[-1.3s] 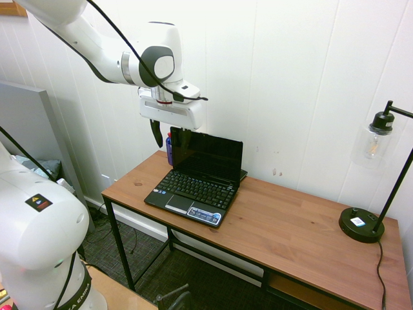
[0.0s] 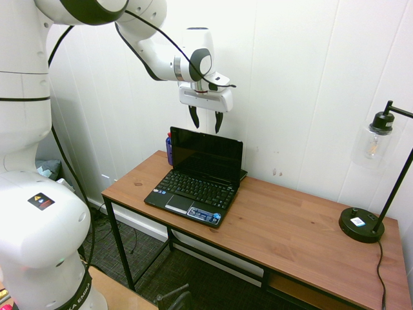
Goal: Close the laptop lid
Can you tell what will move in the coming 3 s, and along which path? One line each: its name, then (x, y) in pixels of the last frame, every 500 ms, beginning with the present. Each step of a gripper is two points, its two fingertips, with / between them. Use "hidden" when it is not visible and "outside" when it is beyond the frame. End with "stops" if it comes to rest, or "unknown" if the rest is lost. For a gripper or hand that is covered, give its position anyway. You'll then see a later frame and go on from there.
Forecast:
black laptop: (197, 176) (197, 176) (197, 176) (197, 176) (196, 182) (193, 189) (192, 196)
gripper: (217, 131)/(199, 126) (216, 135)/(203, 131) (211, 135)/(205, 133) (205, 136)/(205, 136) (202, 144)/(202, 144) (196, 165)/(196, 165) (195, 186)/(195, 186)

